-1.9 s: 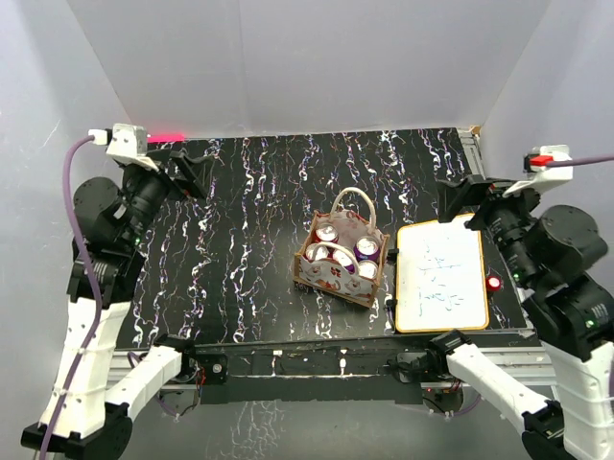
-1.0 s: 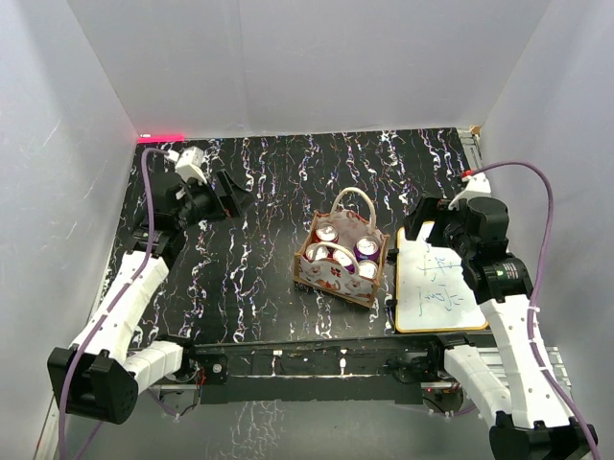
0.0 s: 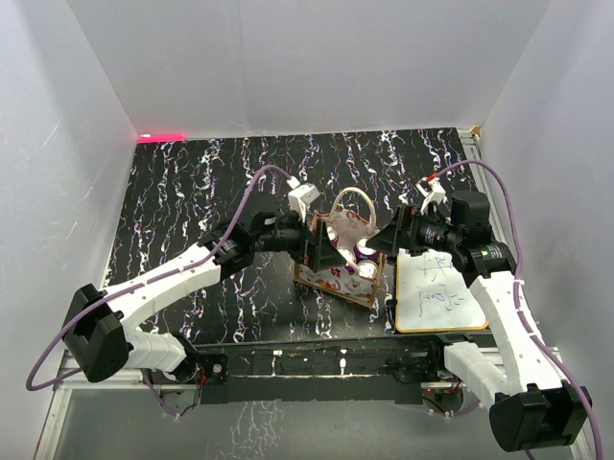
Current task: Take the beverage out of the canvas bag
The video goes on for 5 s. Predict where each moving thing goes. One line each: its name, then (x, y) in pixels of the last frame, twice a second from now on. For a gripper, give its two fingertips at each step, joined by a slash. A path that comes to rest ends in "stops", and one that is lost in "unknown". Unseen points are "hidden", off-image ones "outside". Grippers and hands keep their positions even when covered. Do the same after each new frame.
robot's left gripper: (327, 250)/(346, 262) (318, 284)/(336, 298) (316, 273)/(337, 287) (320, 245)/(346, 258) (315, 234)/(341, 245) (315, 228)/(341, 240) (313, 227)/(341, 239) (311, 229)/(336, 234) (308, 233)/(337, 234) (310, 233)/(333, 235) (316, 232)/(338, 238)
robot's right gripper: (367, 241)/(387, 239) (341, 268)/(349, 264) (335, 290)/(341, 288) (335, 291)/(340, 290) (334, 291)/(339, 289) (334, 290)/(339, 289) (335, 290)/(340, 289) (335, 290)/(341, 288) (336, 290)/(342, 288) (337, 286)/(345, 285) (344, 271)/(358, 267)

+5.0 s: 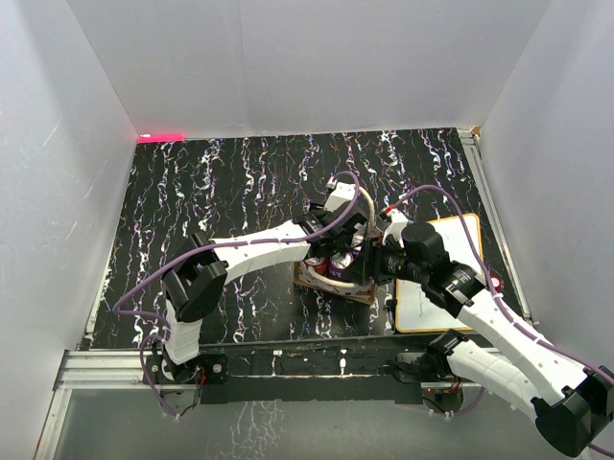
red soda can: hidden hidden (334, 228) hidden hidden hidden (234, 237) (233, 237) (230, 234) stops
robot's left gripper: (316, 232)/(338, 237) (320, 221)/(343, 229) (324, 211)/(348, 220) (324, 196)/(349, 204) (291, 173)/(319, 180) (240, 203)/(269, 203) (218, 222)/(242, 218) (218, 221)/(240, 216) (213, 222)/(235, 216) (208, 219)/(240, 210) (220, 191)/(255, 187)

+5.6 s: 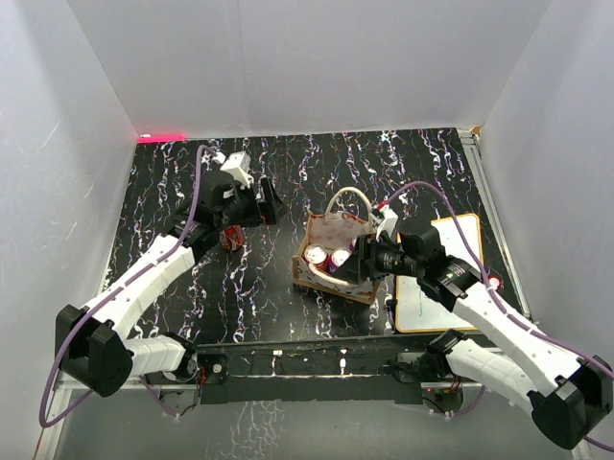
robot's left gripper: (261, 212)/(290, 209) (291, 230)/(320, 234) (315, 240)/(340, 253) (314, 233)/(338, 248) (329, 235)/(352, 252) (327, 247)/(347, 269) (321, 242)/(340, 269) (312, 241)/(329, 269) (307, 245)/(323, 272) stops
robot's right gripper: (334, 273)/(346, 269) (333, 292)/(341, 289) (331, 290)/(338, 287) (333, 288)/(341, 286) (348, 288)/(359, 286) (350, 291)/(358, 290) (347, 290)/(354, 289) (341, 287)/(349, 285) (343, 279)/(352, 277) (347, 273)/(359, 270) (352, 259)/(382, 254)

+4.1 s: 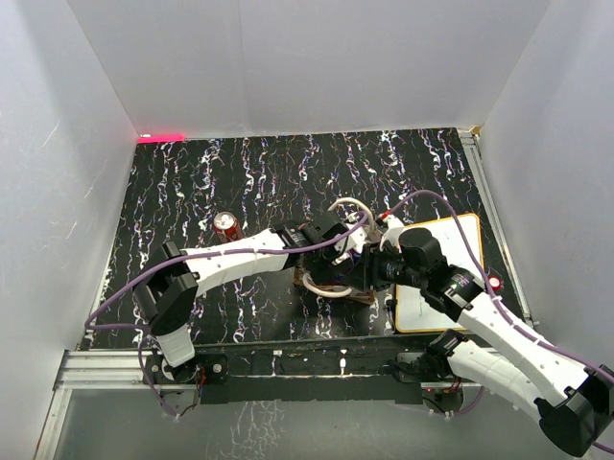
red soda can: hidden hidden hidden hidden (311, 254) hidden hidden hidden hidden hidden (225, 256)
robot's left gripper: (306, 246)/(322, 273) (307, 249)/(321, 271) (304, 249)/(318, 271) (305, 241)/(321, 262) (302, 218)/(321, 239) (282, 192)/(308, 208) (233, 215)/(262, 224) (202, 256)/(230, 255) (206, 250)/(232, 245) stops
robot's right gripper: (344, 277)/(353, 275) (349, 272)/(362, 269) (357, 254)/(387, 249) stops

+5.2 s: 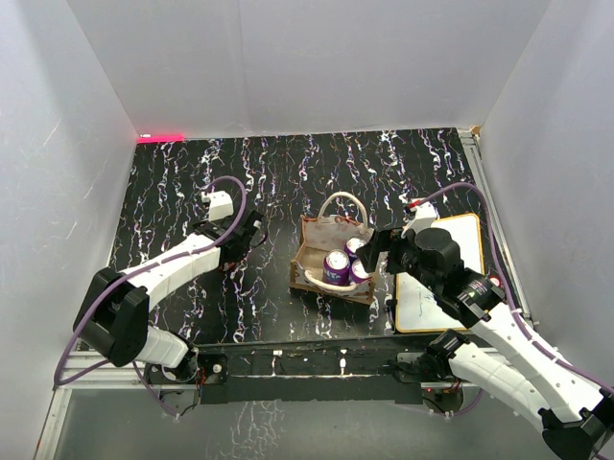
purple soda can: (336, 269) (336, 269) (336, 269) (336, 269) (336, 269) hidden hidden hidden hidden (329, 236) hidden
robot's left gripper: (204, 249)/(228, 243) (201, 235)/(236, 224) (248, 207)/(280, 209) (306, 230)/(331, 241) (329, 253)/(353, 276) (322, 250)/(340, 272) (326, 257)/(341, 279) (327, 259)/(342, 279) (326, 252)/(341, 272) (320, 219)/(341, 239) (283, 194)/(310, 210)
robot's right gripper: (358, 249)/(389, 245) (357, 249)/(389, 244) (342, 269)/(363, 259) (341, 292)/(351, 286) (340, 293)/(350, 288) (343, 290)/(353, 286) stops

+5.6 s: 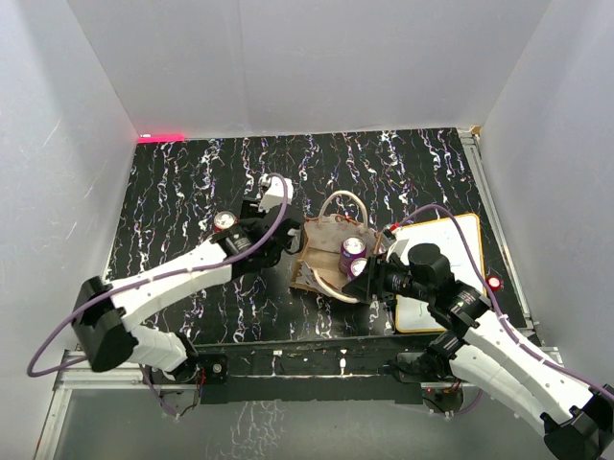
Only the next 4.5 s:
robot's left gripper: (251, 221)/(277, 225) (252, 236)/(276, 239) (248, 233)/(271, 234) (246, 232)/(269, 233) (244, 225)/(275, 225) (262, 208)/(295, 212) (303, 225)/(331, 235) (323, 246)/(354, 256) (327, 244)/(362, 249) (334, 243)/(369, 247)
robot's right gripper: (344, 287)/(354, 284) (345, 287)/(356, 284) (345, 287)/(356, 284) (345, 287)/(356, 284) (345, 286)/(356, 283) (346, 277)/(358, 274) (348, 278)/(360, 275) (379, 250)/(408, 252) (397, 247)/(428, 250) (397, 247)/(428, 251)

